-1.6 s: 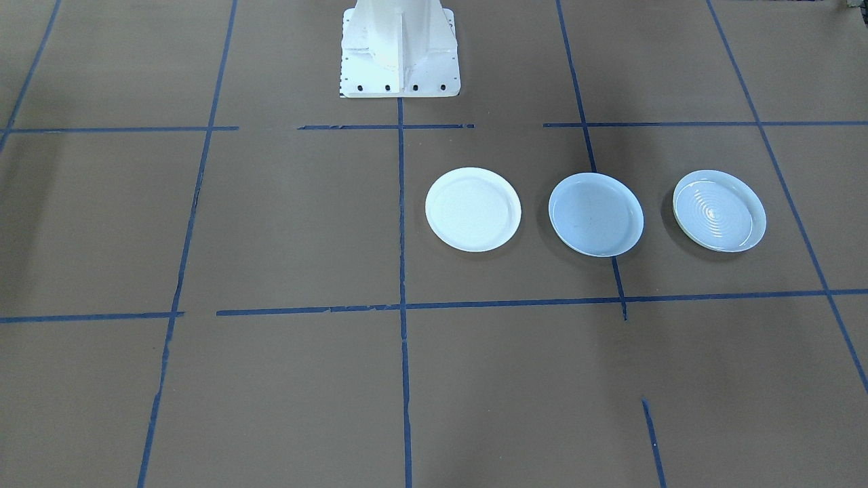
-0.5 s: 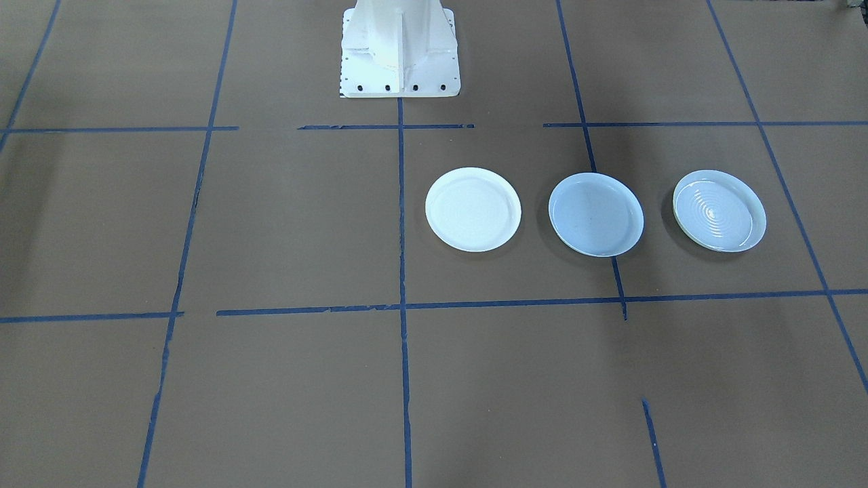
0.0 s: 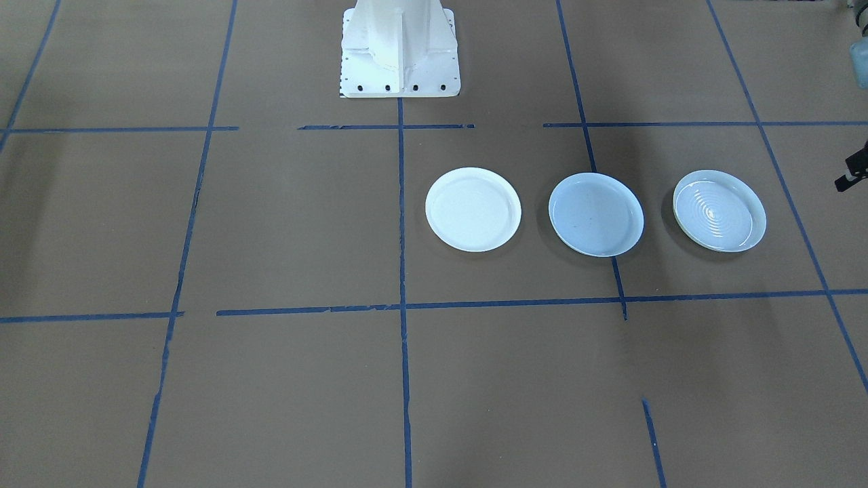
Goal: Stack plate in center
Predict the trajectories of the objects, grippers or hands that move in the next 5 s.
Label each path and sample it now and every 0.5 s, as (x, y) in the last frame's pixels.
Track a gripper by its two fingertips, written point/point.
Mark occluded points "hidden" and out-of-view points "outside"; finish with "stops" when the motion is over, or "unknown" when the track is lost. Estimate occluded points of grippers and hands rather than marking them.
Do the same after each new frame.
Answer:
light blue plate: (719, 211) (719, 211) (719, 211) (719, 211) (718, 213) (717, 215) (715, 217) (721, 206) (733, 184) (693, 192) (649, 203)
gripper: (838, 188)/(867, 188) (804, 208)/(841, 208) (775, 219)/(816, 220) (756, 219)/(795, 220) (747, 218)/(779, 219) (749, 218)/(769, 219) (751, 217)/(760, 218) (759, 206)/(763, 207) (772, 186)/(776, 187) (731, 189)/(735, 190) (686, 194)/(690, 196)

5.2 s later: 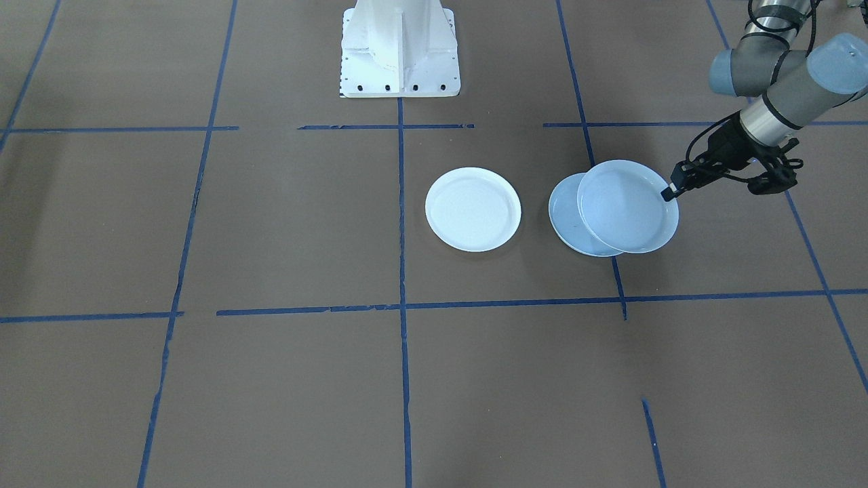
light blue plate: (628, 207) (614, 210) (601, 213) stops
white plate: (473, 210) (473, 210) (473, 210) (473, 210) (473, 210) (473, 210) (473, 210) (473, 210) (480, 198) (487, 186) (540, 190)
gripper: (665, 197)/(669, 198) (638, 190)/(656, 190) (612, 183)/(643, 182) (570, 187)/(606, 185) (517, 199)/(553, 195) (503, 203)/(531, 200) (505, 204)/(522, 202) (507, 204)/(514, 204) (519, 191)/(525, 191) (531, 178)/(536, 178) (585, 183)/(589, 183)

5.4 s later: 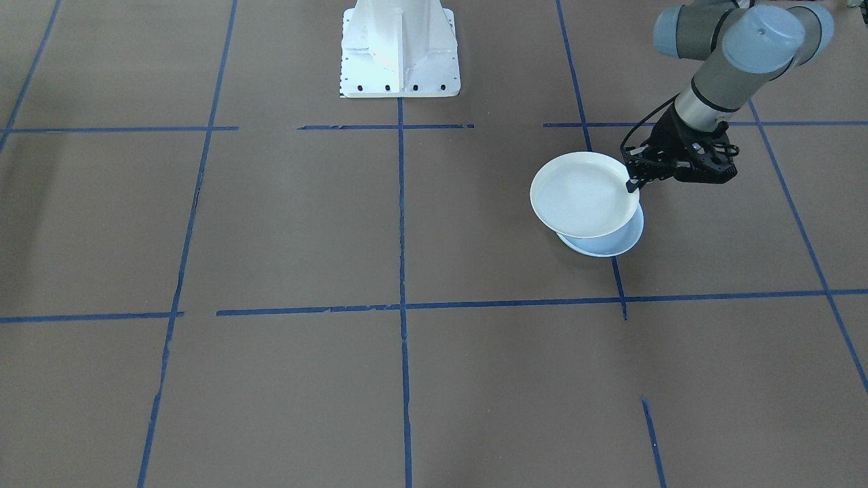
white plate: (585, 195) (590, 203) (596, 212) stops
gripper: (629, 188)/(633, 188) (637, 189)/(654, 190) (644, 190)/(674, 191) (705, 187)/(732, 189) (774, 185)/(797, 187) (843, 182)/(861, 185) outside outside outside outside outside

